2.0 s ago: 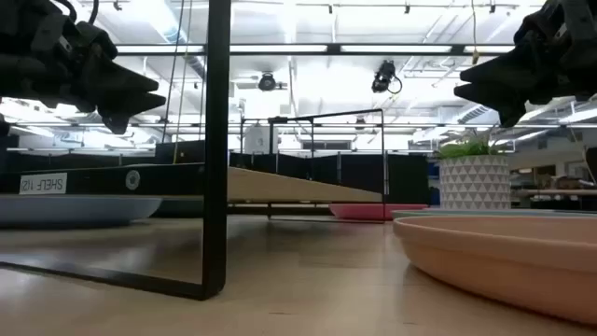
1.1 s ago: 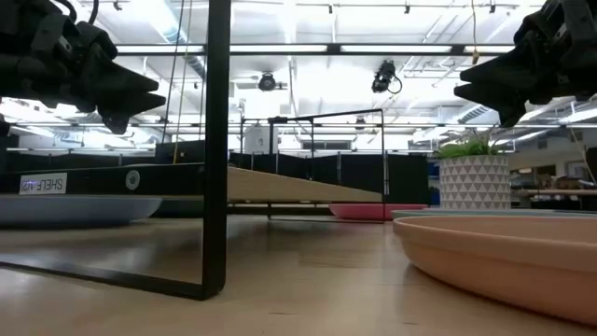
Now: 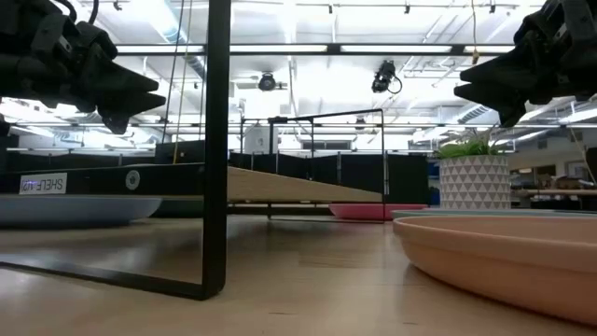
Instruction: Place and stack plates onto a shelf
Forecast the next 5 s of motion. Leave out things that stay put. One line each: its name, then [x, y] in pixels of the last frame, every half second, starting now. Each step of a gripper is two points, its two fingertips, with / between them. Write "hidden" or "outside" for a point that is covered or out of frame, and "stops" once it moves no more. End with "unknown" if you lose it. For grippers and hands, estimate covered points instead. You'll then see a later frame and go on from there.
robot's left gripper: [165, 100]/[158, 87] [167, 79]/[159, 64] [167, 57]/[159, 43] [162, 32]/[154, 18] [165, 46]/[163, 35] [165, 42]/[162, 33] [166, 46]/[164, 38] stops
robot's right gripper: [460, 77]/[454, 91] [453, 57]/[450, 70] [450, 43]/[446, 55] [409, 52]/[411, 59] [400, 78]/[404, 84] [427, 126]/[432, 129] [453, 149]/[458, 147] [476, 169]/[481, 165] [488, 191]/[493, 186] [488, 212]/[490, 203] [493, 214]/[494, 209]

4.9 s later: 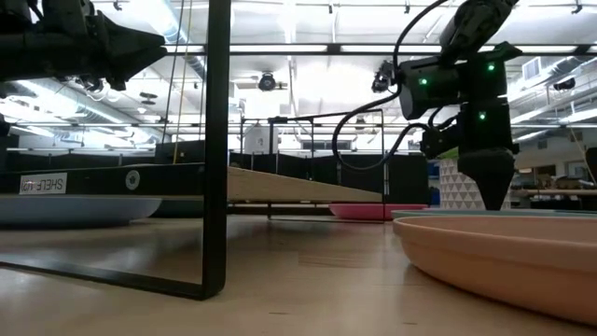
beige plate: hidden hidden [495, 202] hidden hidden hidden hidden hidden [489, 169] [415, 149] [340, 159]
robot's right gripper: [493, 214]/[494, 208] [496, 207]/[496, 207] [479, 155]/[479, 155] [470, 142]/[470, 141] [495, 195]/[496, 190] [490, 205]/[492, 201] [499, 220]/[500, 216] [517, 209]/[517, 209] [498, 157]/[498, 157] [439, 119]/[438, 119] [351, 149]/[350, 149]

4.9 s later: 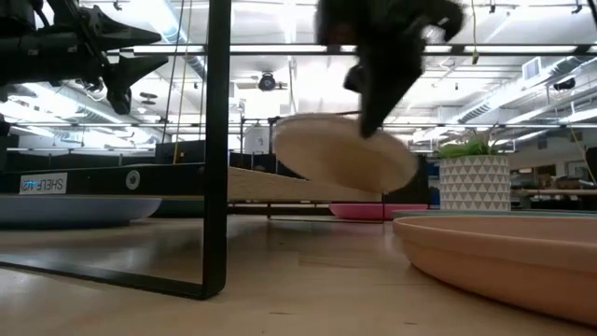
beige plate: [346, 153] [316, 182] stops
dark green plate: [177, 203] [177, 203] [177, 203] [177, 203] [177, 203] [177, 203] [177, 203] [178, 203] [179, 203] [186, 170] [183, 120]
robot's left gripper: [168, 58]/[161, 38] [168, 60]/[161, 41] [168, 67]/[162, 49] [169, 71]/[163, 57] [174, 58]/[174, 46] [206, 106]/[212, 101] [200, 162]/[208, 162] [187, 206]/[190, 211] [181, 211]/[181, 215] [177, 175]/[177, 175] [169, 77]/[168, 76]
robot's right gripper: [366, 136]/[365, 136] [325, 174]/[324, 174] [356, 120]/[353, 123] [434, 140]/[428, 142] [435, 161]/[431, 161] [427, 147]/[424, 145] [434, 151]/[430, 150] [436, 153]/[432, 152] [438, 154]/[433, 154] [438, 155]/[434, 154] [433, 145]/[429, 144]

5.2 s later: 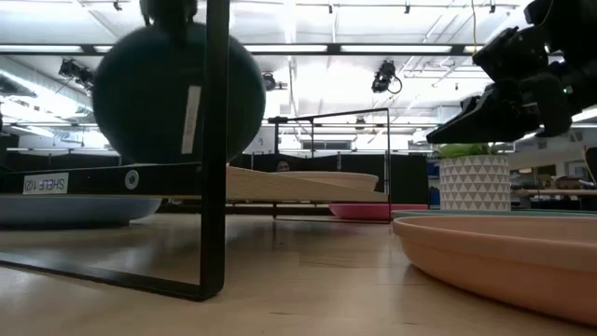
dark green plate: [179, 96] [179, 63] [180, 86] [184, 107] [188, 148] stops
pale green plate: [499, 225] [499, 225] [499, 225] [499, 225] [499, 225] [499, 225] [499, 225] [499, 225] [499, 225] [499, 225] [489, 193]
robot's left gripper: [184, 42]/[184, 40] outside [267, 32]/[270, 30] [262, 94]/[267, 92] [257, 99]/[281, 87] [233, 67]/[244, 61] [186, 112]/[191, 109] [195, 137]/[198, 135] [228, 117]/[228, 115] [231, 114]/[230, 112] [224, 104]/[221, 99]
robot's right gripper: [430, 138]/[427, 138] [440, 136]/[435, 137] [441, 128]/[434, 129] [440, 121]/[433, 122] [442, 120]/[434, 121] [448, 123]/[439, 124] [458, 135]/[448, 137] [455, 141]/[448, 142] [523, 164]/[504, 166] outside/[556, 218] outside/[590, 233]

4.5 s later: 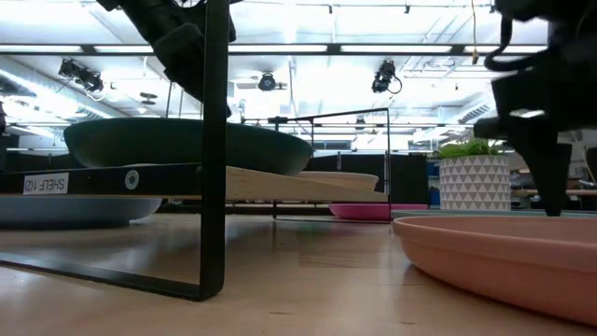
pale green plate: [499, 225] [489, 193] [479, 162] [451, 132] [348, 111] [317, 143] [317, 169] [317, 174] stops
robot's left gripper: [231, 114]/[230, 112] [224, 104]/[221, 99] [219, 73]/[215, 65] [224, 16]/outside [224, 6]/outside [216, 4]/outside [213, 10]/outside [204, 42]/[202, 30] [204, 41]/[202, 28] [219, 65]/[221, 57] [254, 124]/[259, 118]
robot's right gripper: outside/[556, 218] outside/[590, 233] outside [522, 111]/[520, 111] [385, 110]/[384, 109] [360, 160]/[358, 159] [366, 147]/[355, 142] [385, 156]/[379, 150] [374, 155]/[370, 147] [405, 139]/[401, 134] [417, 119]/[415, 113]

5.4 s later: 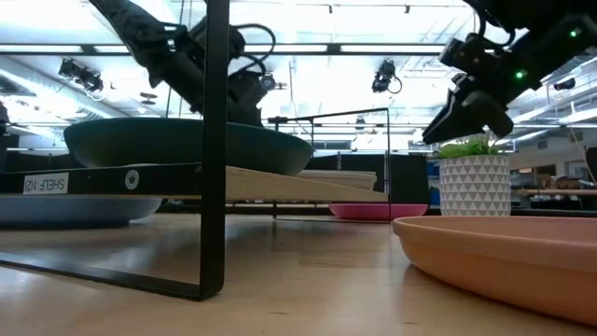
bright pink plate: [378, 212] [378, 212] [378, 212] [378, 212] [378, 212] [378, 212] [378, 212] [393, 208] [412, 203] [399, 135] [358, 69]
robot's left gripper: [269, 153]/[276, 150] [267, 164]/[274, 162] [270, 90]/[273, 81] outside outside outside outside outside outside outside [248, 17]/[246, 15]
robot's right gripper: [424, 140]/[424, 136] [427, 151]/[426, 146] [430, 175]/[429, 169] [420, 190]/[417, 179] [412, 165]/[411, 156] [418, 168]/[417, 164] [421, 203]/[415, 194] [418, 219]/[413, 212] [429, 206]/[428, 205] [406, 130]/[406, 129] [379, 60]/[379, 60]

